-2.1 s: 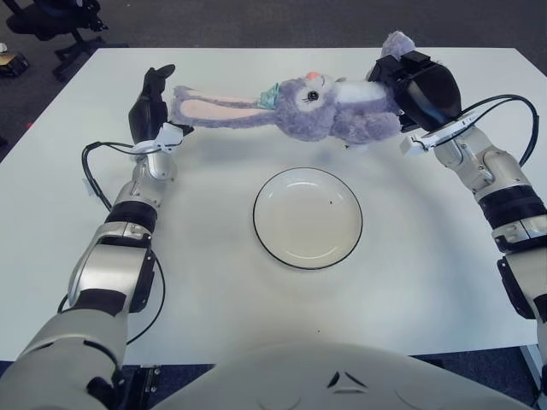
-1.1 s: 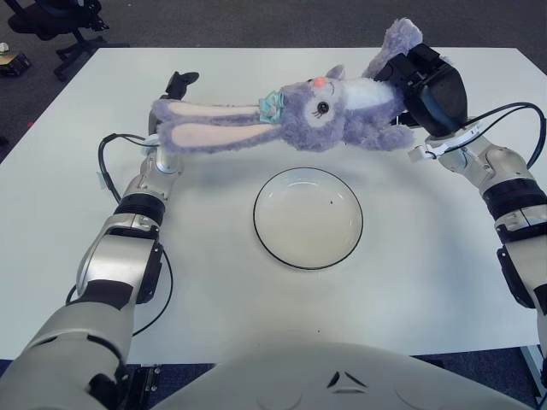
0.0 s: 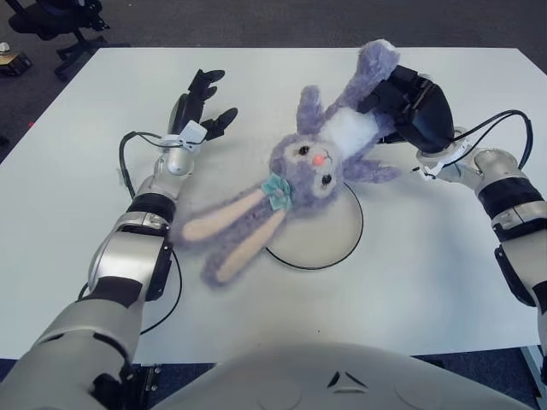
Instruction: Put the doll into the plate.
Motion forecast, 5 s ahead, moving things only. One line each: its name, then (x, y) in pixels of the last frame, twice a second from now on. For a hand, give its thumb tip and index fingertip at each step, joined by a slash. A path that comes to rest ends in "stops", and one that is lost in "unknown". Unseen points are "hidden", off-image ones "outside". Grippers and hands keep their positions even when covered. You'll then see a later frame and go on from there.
purple plush rabbit doll: (312, 167) (312, 189) (313, 196) (314, 196) (312, 197) (311, 202) (310, 207) (309, 212) (308, 218) stops
left robot hand: (236, 110)/(224, 73) (249, 114)/(242, 71) (255, 117)/(250, 74) (256, 119)/(253, 76) (258, 120)/(254, 77) (260, 121)/(256, 79) (261, 122)/(257, 80) (263, 124)/(259, 81) (264, 124)/(261, 82) (266, 125)/(263, 82) (268, 128)/(268, 86)
right robot hand: (376, 141)/(359, 108) (373, 143)/(353, 118) (374, 146)/(353, 121) (374, 145)/(352, 119) (374, 147)/(351, 121) (373, 150)/(351, 126) (373, 155)/(351, 132) (373, 159)/(351, 137) (374, 165)/(351, 146) (376, 169)/(353, 152) (374, 171)/(351, 152)

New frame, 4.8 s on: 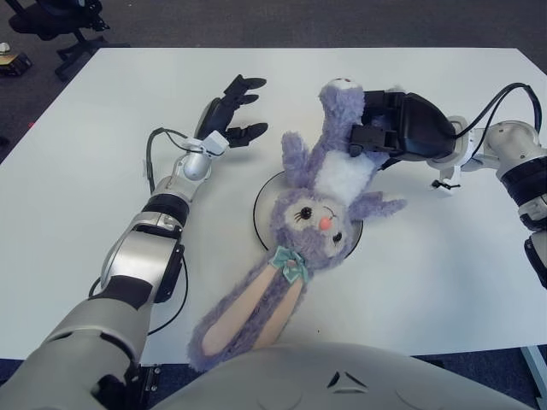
purple plush rabbit doll: (309, 220) (305, 219) (300, 218) (296, 218) (296, 216) (296, 214) (297, 212) (297, 212) (296, 212) (291, 211) (288, 210)
left robot hand: (267, 126)/(266, 82) (269, 131)/(271, 92) (271, 133)/(274, 99) (272, 134)/(276, 102) (271, 132)/(275, 100) (271, 132)/(274, 99) (271, 132)/(274, 98) (271, 132)/(273, 99) (271, 132)/(272, 99) (270, 132)/(270, 100) (270, 132)/(268, 102)
right robot hand: (376, 170)/(352, 153) (372, 173)/(348, 151) (369, 183)/(337, 151) (371, 201)/(318, 149) (370, 198)/(315, 140) (368, 194)/(315, 130) (368, 188)/(318, 115) (377, 172)/(327, 91) (399, 148)/(338, 65) (435, 114)/(351, 40) (464, 84)/(363, 20)

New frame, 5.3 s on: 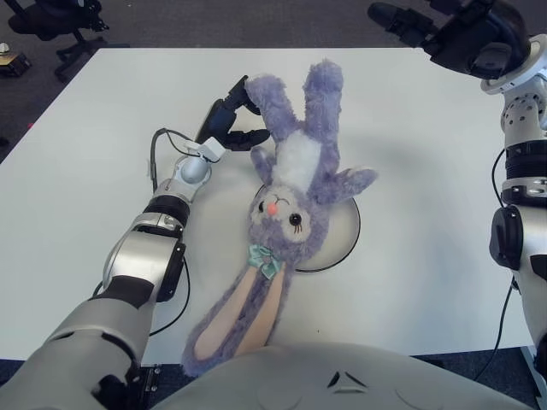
left robot hand: (269, 133)/(267, 105) (268, 132)/(265, 104) (240, 118)/(239, 97) (220, 110)/(220, 95) (211, 112)/(214, 102) (208, 114)/(211, 103) (207, 116)/(211, 104) (207, 118)/(212, 105) stops
right robot hand: (474, 70)/(370, 11) (472, 84)/(379, 28) (446, 81)/(380, 39) (421, 81)/(379, 58) (399, 88)/(373, 89) (386, 102)/(363, 112) (387, 111)/(372, 115) (388, 120)/(380, 118) (395, 121)/(393, 116) (411, 109)/(411, 105) (407, 108)/(407, 105)

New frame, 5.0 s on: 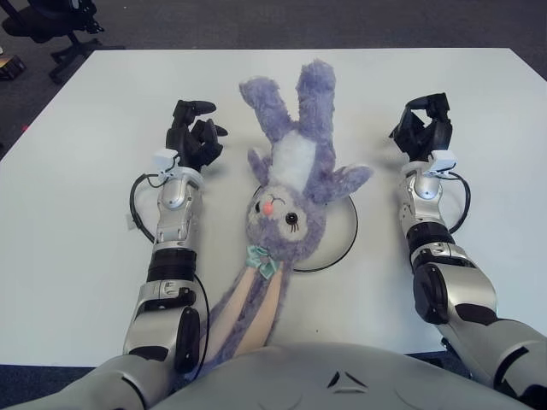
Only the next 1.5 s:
right robot hand: (407, 108)/(407, 105) (403, 113)/(403, 108) (400, 117)/(400, 111) (406, 116)/(405, 111)

